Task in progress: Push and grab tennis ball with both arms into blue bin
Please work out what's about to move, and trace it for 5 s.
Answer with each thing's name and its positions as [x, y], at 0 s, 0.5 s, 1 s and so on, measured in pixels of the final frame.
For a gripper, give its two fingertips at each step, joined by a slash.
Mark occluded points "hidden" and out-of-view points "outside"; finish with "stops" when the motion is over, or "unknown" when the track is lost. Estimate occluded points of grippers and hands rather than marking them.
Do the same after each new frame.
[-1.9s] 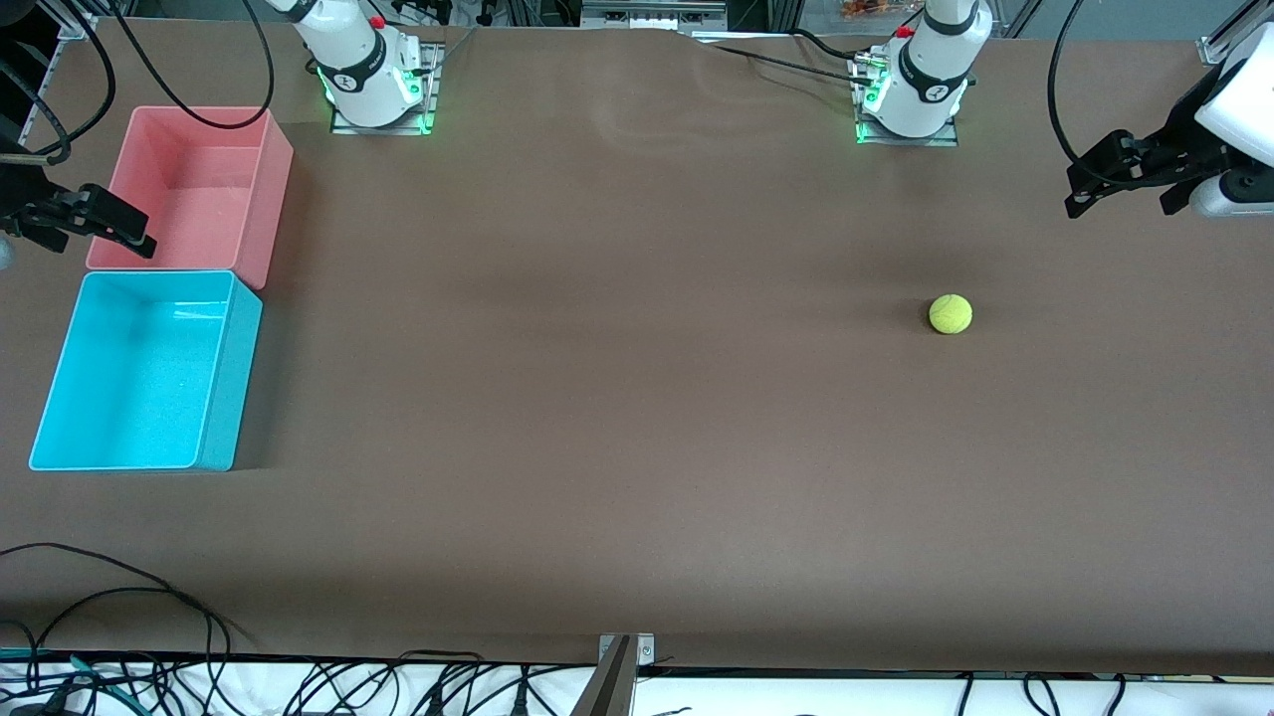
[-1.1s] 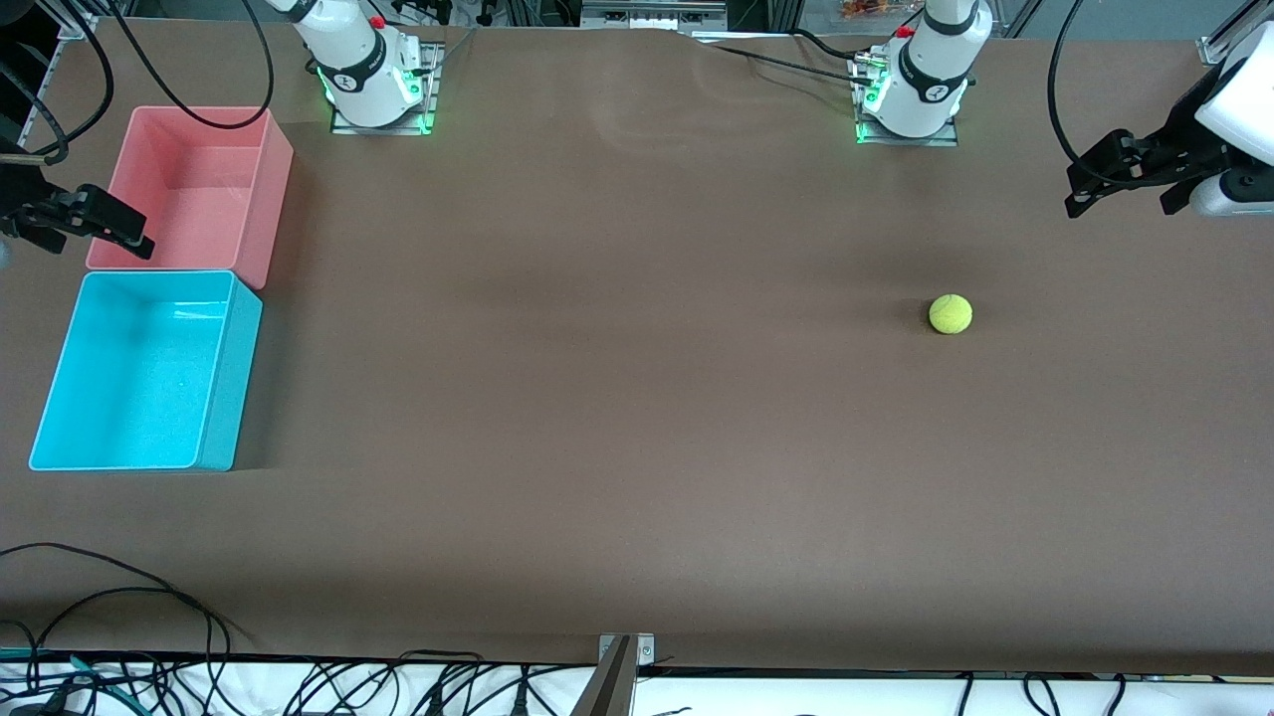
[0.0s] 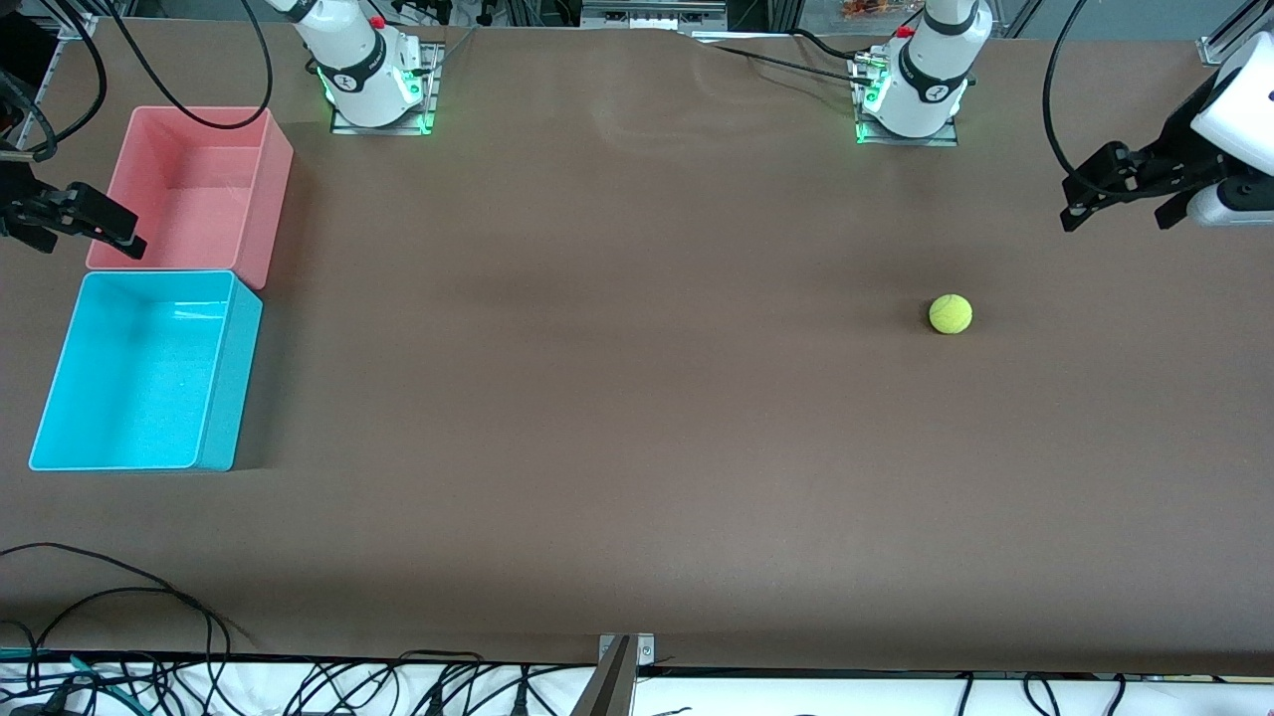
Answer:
robot's left gripper: [1067, 222]/[1154, 220] [1052, 256]/[1132, 253] [1044, 280]/[1118, 275] [1046, 307]/[1116, 304] [1031, 301]/[1099, 313] [1044, 289]/[1096, 331] [1043, 294]/[1071, 348] [1034, 292]/[1047, 334] [1038, 327]/[1038, 330] [1021, 340]/[1021, 340] [1000, 335]/[1000, 336]
robot's right gripper: [56, 246]/[137, 251] [53, 245]/[135, 251] [53, 245]/[135, 251] [52, 245]/[134, 251] [44, 244]/[126, 250] [33, 242]/[116, 249] [32, 242]/[115, 249] [26, 240]/[108, 249] stops

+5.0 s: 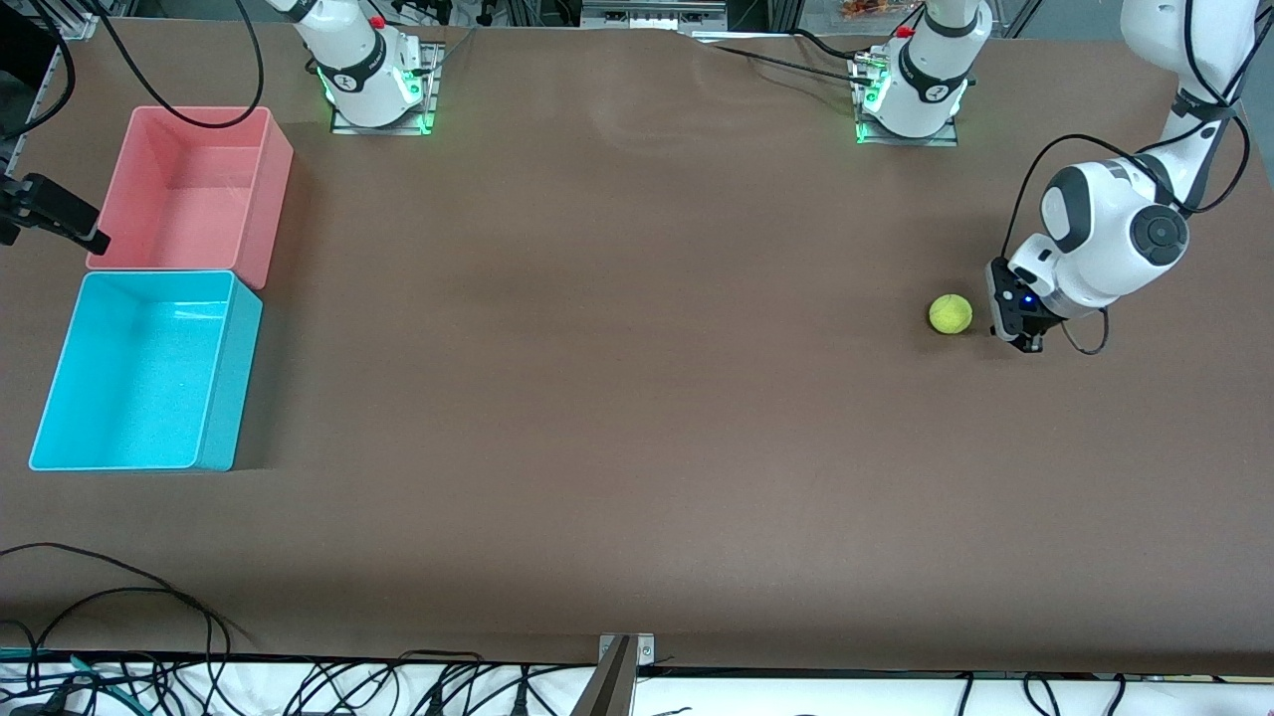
yellow tennis ball: [952, 314] [944, 314] [860, 313] [775, 311] [673, 310] [564, 312] [472, 320] [394, 331] [333, 350] [286, 366] [263, 386]
robot's left gripper: [998, 333]/[998, 334] [986, 320]/[986, 320] [963, 322]/[963, 323] [873, 319]/[873, 319] [892, 324]/[892, 324] [899, 325]/[899, 326] [949, 318]/[957, 332] [970, 296]/[1002, 341] [1022, 296]/[1069, 340] [1070, 295]/[1132, 337] [1099, 242]/[1174, 280]
robot's right gripper: [18, 238]/[101, 247] [18, 238]/[101, 247] [18, 238]/[101, 247] [18, 238]/[102, 247] [12, 236]/[95, 246] [18, 236]/[100, 246] [101, 251]/[173, 259] [157, 279]/[225, 283] [227, 303]/[284, 307] [252, 322]/[309, 322] [242, 346]/[301, 346]

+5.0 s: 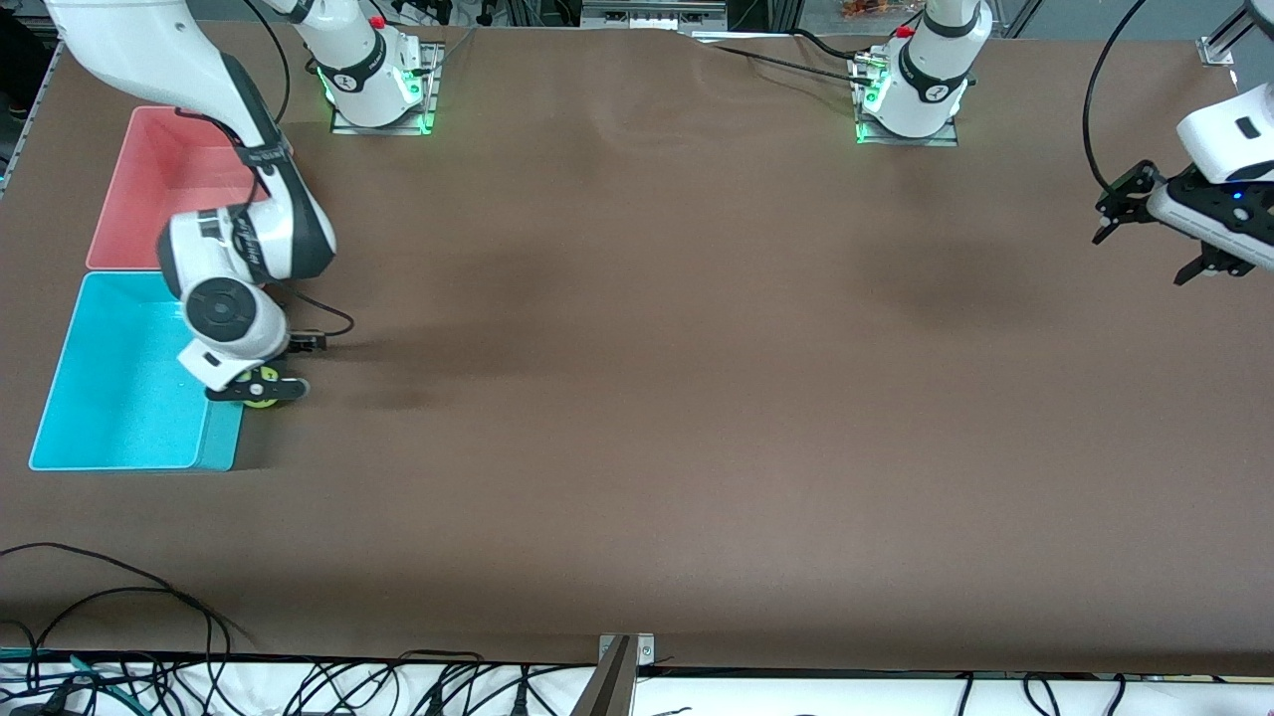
yellow tennis ball: [261, 388] [267, 392] hidden hidden hidden hidden hidden hidden hidden hidden [132, 312]
robot's left gripper: [1101, 239]/[1176, 276] [1103, 207]/[1183, 238] [1093, 173]/[1177, 194] [1071, 165]/[1154, 183] [1069, 168]/[1151, 185] [1078, 174]/[1162, 193] [1072, 178]/[1156, 197] stops
robot's right gripper: [245, 348]/[305, 348] [243, 374]/[304, 373] [241, 378]/[301, 380] [235, 393]/[296, 393] [244, 396]/[302, 395] [242, 400]/[301, 397] [248, 404]/[288, 402] [237, 404]/[278, 403] [245, 398]/[287, 398] [180, 359]/[233, 359] [74, 299]/[124, 302]

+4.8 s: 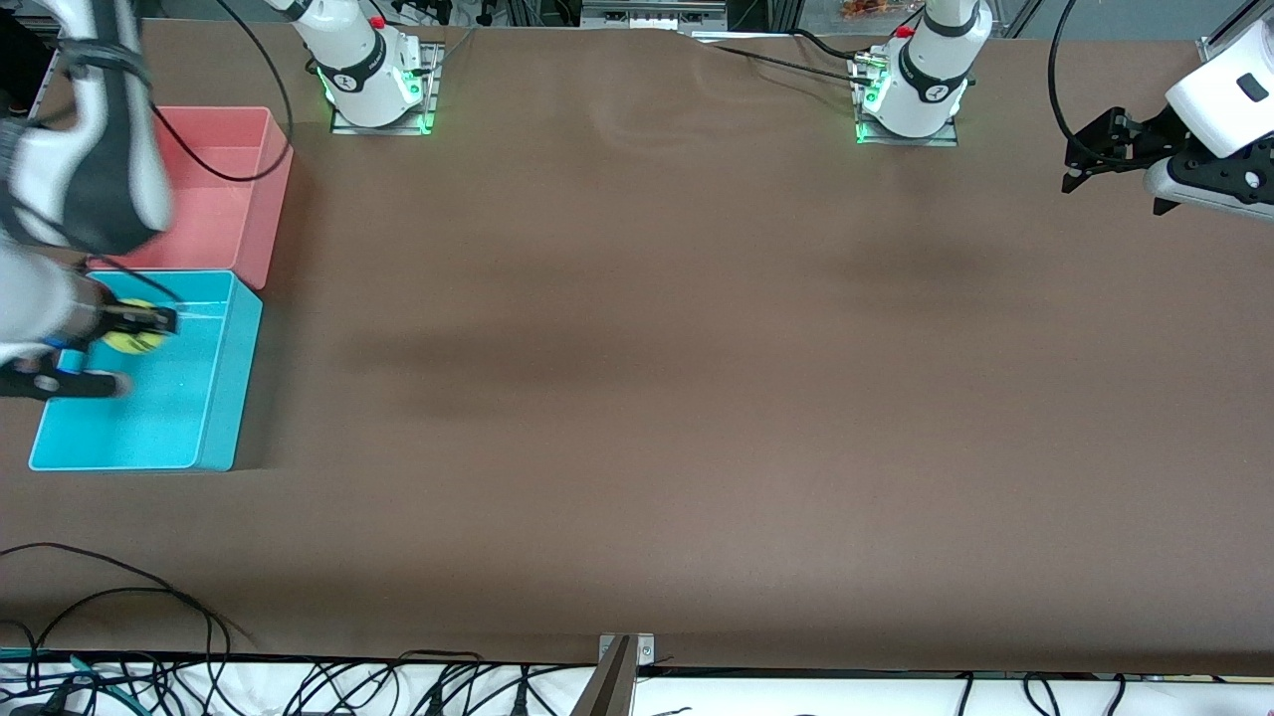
yellow tennis ball: [133, 326] [131, 296] [139, 282] [166, 300] [191, 317] [201, 328] stops
robot's left gripper: [1069, 184]/[1153, 204] [1069, 184]/[1153, 205] [1069, 184]/[1153, 205] [1067, 184]/[1151, 205] [1065, 184]/[1149, 205] [1065, 184]/[1149, 205] [1076, 187]/[1162, 205] [1094, 181]/[1186, 199] [1096, 181]/[1187, 199] [1096, 181]/[1189, 199] [1106, 182]/[1199, 198]
robot's right gripper: [107, 323]/[161, 326] [70, 283]/[114, 285] [133, 288]/[168, 287] [165, 307]/[198, 306] [178, 316]/[210, 314] [168, 317]/[215, 313] [122, 310]/[170, 303] [35, 280]/[93, 278] [25, 254]/[98, 259] [58, 244]/[135, 247] [67, 252]/[148, 246]

